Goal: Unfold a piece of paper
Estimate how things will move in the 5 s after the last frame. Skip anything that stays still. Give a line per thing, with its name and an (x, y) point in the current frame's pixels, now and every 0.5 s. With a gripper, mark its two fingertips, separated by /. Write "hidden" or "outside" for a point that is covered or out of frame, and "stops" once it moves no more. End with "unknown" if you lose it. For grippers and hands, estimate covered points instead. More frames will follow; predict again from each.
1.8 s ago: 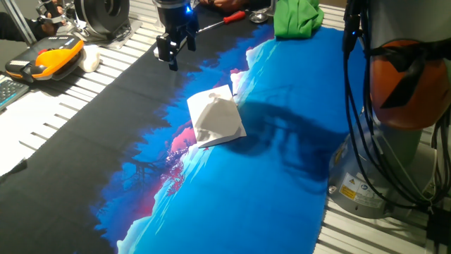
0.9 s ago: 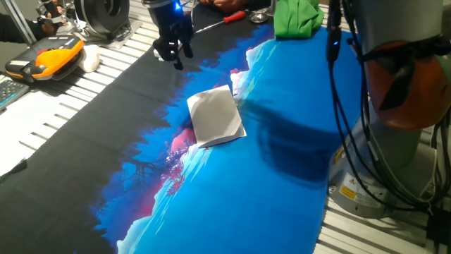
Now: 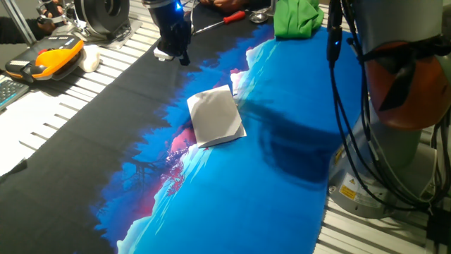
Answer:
gripper: (186, 63)/(186, 63) (186, 63)/(186, 63) (186, 63)/(186, 63) (187, 63)/(187, 63) (201, 62)/(201, 62) (215, 62)/(215, 62) (223, 67)/(223, 67) (224, 71)/(224, 71) (224, 71)/(224, 71) (224, 72)/(224, 72) (229, 80)/(229, 80)

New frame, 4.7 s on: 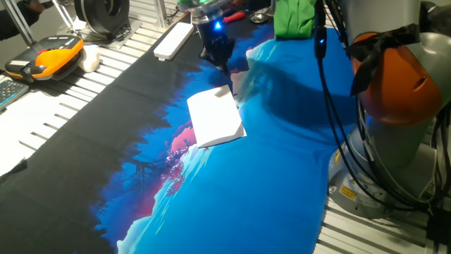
gripper: (225, 74)/(225, 74) (230, 81)/(230, 81) (230, 81)/(230, 81) (230, 81)/(230, 81) (232, 82)/(232, 82) (237, 88)/(237, 88) (239, 93)/(239, 93) (238, 95)/(238, 95) (234, 97)/(234, 97) (230, 96)/(230, 96) (229, 96)/(229, 96)

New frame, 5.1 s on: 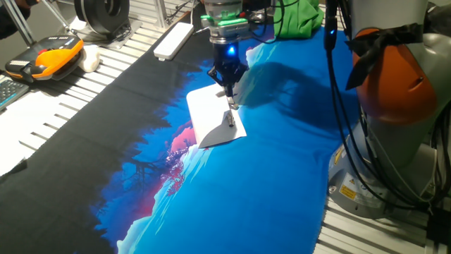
white sheet of paper: (215, 116) (215, 116) (215, 116) (215, 116) (215, 116) (213, 117) (209, 117) (208, 119) stops
gripper: (229, 96)/(229, 96) (229, 95)/(229, 95) (229, 95)/(229, 95) (229, 95)/(229, 95) (229, 95)/(229, 95) (223, 97)/(223, 97) (212, 100)/(212, 100) (207, 101)/(207, 101) (203, 104)/(203, 104) (201, 108)/(201, 108) (202, 108)/(202, 108)

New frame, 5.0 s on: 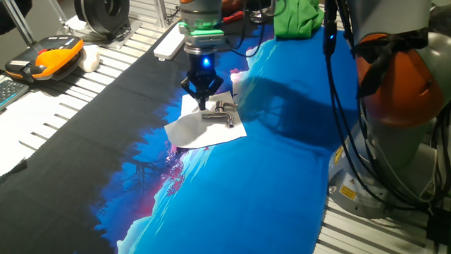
white sheet of paper: (206, 121) (207, 121) (207, 121) (205, 122) (201, 122) (199, 123) stops
gripper: (202, 108)/(202, 108) (203, 108)/(203, 108) (204, 107)/(204, 107) (202, 108)/(202, 108) (194, 107)/(194, 107) (188, 109)/(188, 109) stops

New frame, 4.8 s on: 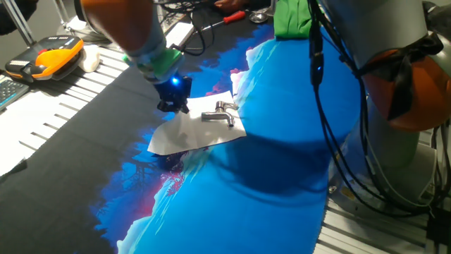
gripper: (186, 110)/(186, 110) (185, 110)/(185, 110) (176, 107)/(176, 107) (176, 106)/(176, 106) (182, 100)/(182, 100) (189, 99)/(189, 99) (185, 96)/(185, 96) (176, 99)/(176, 99) (176, 101)/(176, 101) (188, 99)/(188, 99) (192, 97)/(192, 97)

